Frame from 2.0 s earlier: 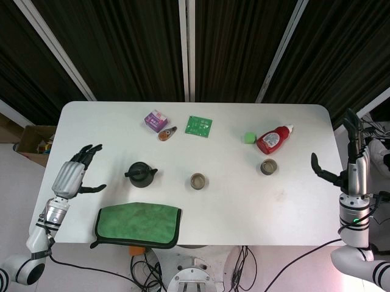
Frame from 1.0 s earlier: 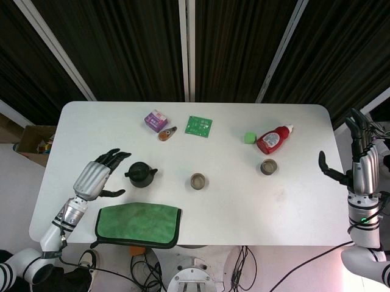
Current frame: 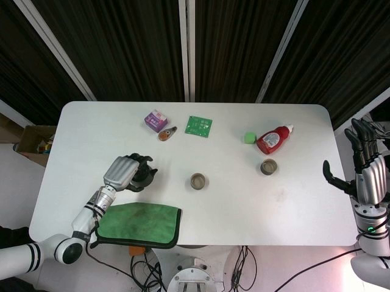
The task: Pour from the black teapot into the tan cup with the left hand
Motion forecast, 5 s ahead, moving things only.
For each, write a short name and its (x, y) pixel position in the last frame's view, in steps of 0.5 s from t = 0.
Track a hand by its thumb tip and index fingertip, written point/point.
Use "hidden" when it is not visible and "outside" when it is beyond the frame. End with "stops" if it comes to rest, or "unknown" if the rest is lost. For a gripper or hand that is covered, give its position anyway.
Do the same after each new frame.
left robot hand: (143, 188)/(152, 160) (143, 188)/(151, 161) (142, 188)/(147, 164) (138, 187)/(144, 164) (139, 187)/(142, 165) (140, 188)/(138, 167) (141, 190)/(136, 168) (141, 190)/(136, 169) (143, 188)/(137, 169) stops

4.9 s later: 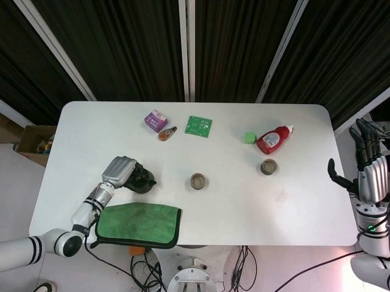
black teapot: (141, 181) (145, 181) (146, 180) (145, 180) (143, 179) (140, 177) (136, 172) (142, 171) (151, 170) (170, 170) (183, 169)
left robot hand: (146, 182)/(140, 170) (148, 179)/(141, 167) (150, 179)/(143, 167) (155, 180)/(143, 166) (154, 178)/(142, 165) (149, 175)/(141, 164) (147, 171)/(141, 163) (153, 170)/(148, 162) (163, 169)/(158, 161) (184, 172)/(182, 163) (197, 172)/(195, 163)

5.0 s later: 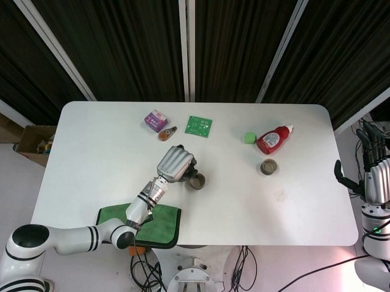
black teapot: (183, 169) (183, 168) (184, 167) (185, 168) (184, 168) (184, 169) (183, 169) (184, 169) (174, 166) (154, 165) (145, 166)
left robot hand: (197, 172)/(195, 163) (196, 170)/(195, 162) (198, 170)/(196, 163) (199, 171)/(196, 164) (199, 171)/(196, 165) (199, 172)/(196, 165) (198, 172)/(196, 165) (198, 171)/(196, 163) (187, 164)/(183, 156) (165, 161)/(159, 153) (156, 162)/(149, 154)
right robot hand: (338, 161)/(357, 130) (338, 160)/(356, 129) (336, 160)/(354, 129) (336, 160)/(354, 129) (335, 160)/(353, 129) (333, 160)/(351, 129) (332, 161)/(349, 130) (331, 161)/(348, 130) (330, 161)/(346, 130) (327, 161)/(343, 130) (326, 161)/(341, 131)

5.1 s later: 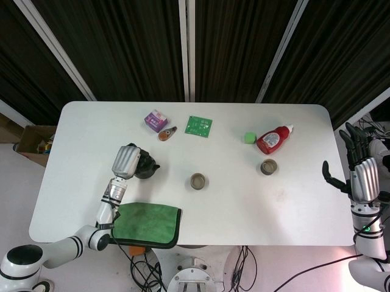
left robot hand: (154, 162)/(147, 155) (151, 163)/(146, 156) (152, 165)/(146, 158) (152, 166)/(146, 158) (153, 167)/(146, 158) (157, 171)/(146, 158) (159, 171)/(146, 158) (160, 171)/(147, 157) (160, 171)/(147, 155) (160, 170)/(148, 155) (158, 168)/(148, 154)

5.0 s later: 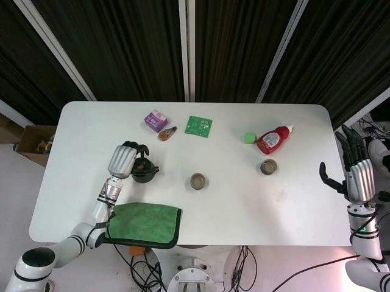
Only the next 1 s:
left robot hand: (158, 168)/(148, 154) (140, 163)/(132, 135) (74, 205)/(66, 164)
right robot hand: (322, 162)/(336, 133) (327, 165)/(342, 135) (353, 201)/(359, 172)

